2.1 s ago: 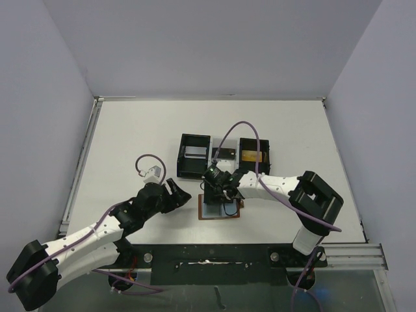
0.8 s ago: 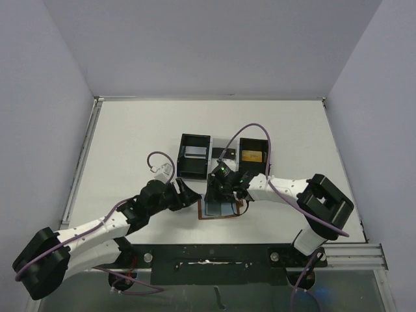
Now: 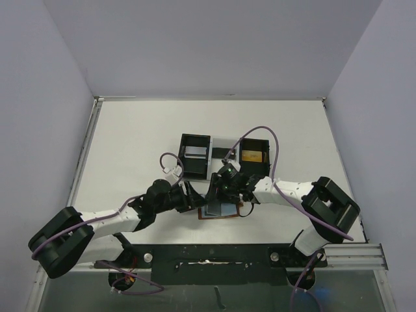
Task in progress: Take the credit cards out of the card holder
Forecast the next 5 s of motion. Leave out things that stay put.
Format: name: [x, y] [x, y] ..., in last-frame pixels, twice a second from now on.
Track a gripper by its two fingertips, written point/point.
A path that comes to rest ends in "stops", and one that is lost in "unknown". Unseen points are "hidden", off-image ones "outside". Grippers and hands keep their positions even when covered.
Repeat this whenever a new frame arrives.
robot's left gripper: [202, 204]/[208, 202] [205, 208]/[209, 206] [212, 207]/[212, 206] [212, 207]/[216, 206] [225, 206]/[230, 206] [221, 207]/[226, 207] [216, 204]/[221, 204] [218, 205]/[224, 205] [219, 205]/[224, 205] [219, 206]/[223, 206] [216, 206]/[220, 206]
robot's right gripper: [207, 199]/[217, 200] [207, 198]/[217, 200] [208, 198]/[218, 201] [214, 191]/[228, 194] [232, 185]/[241, 189] [227, 192]/[231, 193] [229, 205]/[233, 207] [228, 206]/[232, 208] [230, 205]/[235, 206] [230, 205]/[232, 206] [229, 206]/[231, 206]

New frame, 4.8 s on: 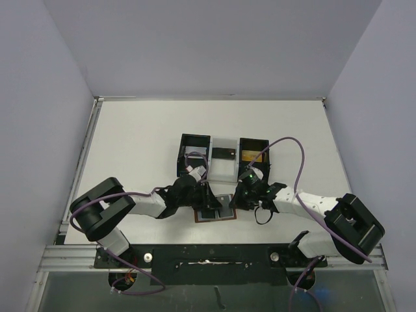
black credit card: [225, 207] [223, 207] [222, 207] [220, 207] [219, 207] [217, 208] [214, 209] [213, 209] [213, 209] [211, 207] [210, 207]
robot's left gripper: [218, 207]/[221, 206] [213, 205]/[217, 204] [213, 206]/[217, 205] [211, 206]/[216, 205] [207, 205]/[212, 204] [210, 205]/[213, 204] [207, 207]/[209, 207] [207, 209]/[208, 209] [208, 208]/[208, 208] [206, 206]/[206, 206] [205, 205]/[205, 205]
robot's right gripper: [230, 205]/[231, 205] [229, 203]/[231, 203] [228, 205]/[229, 205] [224, 204]/[225, 205] [224, 205]/[224, 205] [220, 207]/[221, 207] [221, 207]/[221, 207] [220, 207]/[221, 207] [220, 207]/[221, 207] [221, 206]/[221, 206] [219, 200]/[221, 200]

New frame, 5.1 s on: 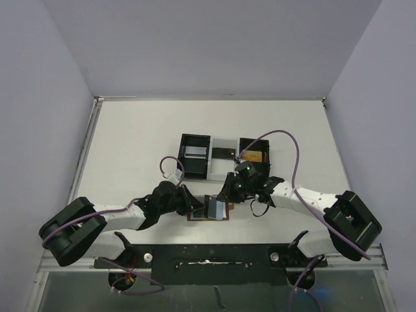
black credit card: [210, 207] [210, 206] [209, 205] [202, 200] [196, 198] [198, 196] [201, 193] [202, 190] [201, 184] [204, 181] [204, 180]
robot's left gripper: [205, 206]/[205, 206] [207, 208]/[208, 208] [207, 206]/[207, 206] [200, 201]/[200, 201] [194, 199]/[194, 199] [193, 199]/[193, 199] [198, 197]/[198, 197] [199, 192]/[199, 192] [198, 187]/[198, 187] [201, 185]/[201, 185] [201, 183]/[201, 183]
robot's right gripper: [217, 199]/[219, 199] [216, 207]/[218, 207] [218, 206]/[220, 206] [214, 199]/[217, 199] [208, 204]/[210, 204] [210, 203]/[213, 203] [214, 189]/[225, 191] [225, 177]/[237, 180] [221, 178]/[228, 179] [213, 177]/[215, 176] [208, 181]/[209, 180]

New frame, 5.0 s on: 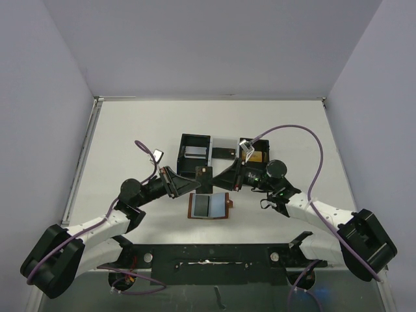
black credit card: [204, 180] [204, 181] [204, 181] [205, 180] [212, 175] [225, 162] [233, 153] hidden hidden hidden hidden
robot's left gripper: [201, 184]/[201, 184] [201, 185]/[201, 185] [201, 184]/[201, 184] [201, 185]/[201, 185] [197, 184]/[201, 184] [173, 177]/[186, 177] [143, 168]/[159, 165] [137, 166]/[153, 164] stops
robot's right gripper: [208, 181]/[209, 180] [207, 180]/[207, 180] [206, 180]/[206, 179] [207, 179]/[207, 179] [213, 175]/[213, 175] [229, 159]/[229, 159] [231, 156]/[231, 156] [226, 150]/[226, 150] stops

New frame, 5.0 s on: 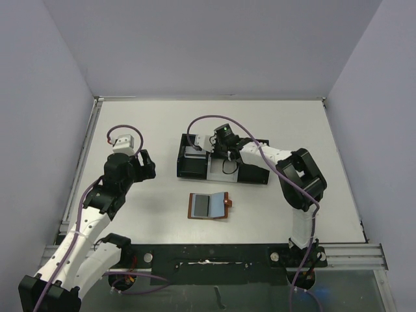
robot's left gripper: [137, 166]/[153, 164] [138, 167]/[155, 165] [139, 168]/[156, 166] [140, 168]/[156, 167] [140, 169]/[157, 167] [141, 169]/[158, 168] [141, 169]/[158, 168] [145, 170]/[161, 169] [146, 171]/[162, 171] [148, 172]/[164, 171] [180, 180]/[188, 181]
robot's right gripper: [224, 149]/[224, 147] [224, 152]/[225, 148] [225, 153]/[227, 147] [226, 156]/[228, 147] [225, 157]/[228, 146] [221, 152]/[226, 139] [223, 140]/[244, 131] [210, 172]/[225, 173] [200, 194]/[212, 196] [203, 197]/[210, 199] [205, 201]/[210, 203]

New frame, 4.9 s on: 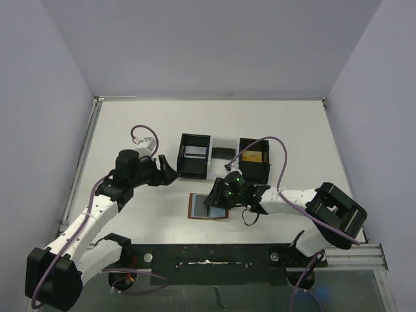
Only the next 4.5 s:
robot's left gripper: [168, 174]/[179, 175] [193, 200]/[198, 200] [196, 202]/[198, 202] [197, 201]/[199, 201] [198, 206]/[200, 206] [198, 205]/[200, 206] [199, 205]/[200, 205] [199, 205]/[199, 205] [196, 207]/[198, 207] [200, 210]/[202, 210]
robot's right gripper: [205, 202]/[210, 203] [209, 202]/[211, 203] [208, 198]/[211, 199] [206, 199]/[210, 200] [209, 201]/[212, 202] [211, 201]/[211, 201] [214, 202]/[214, 202] [217, 203]/[217, 203] [215, 205]/[215, 205] [211, 206]/[211, 206]

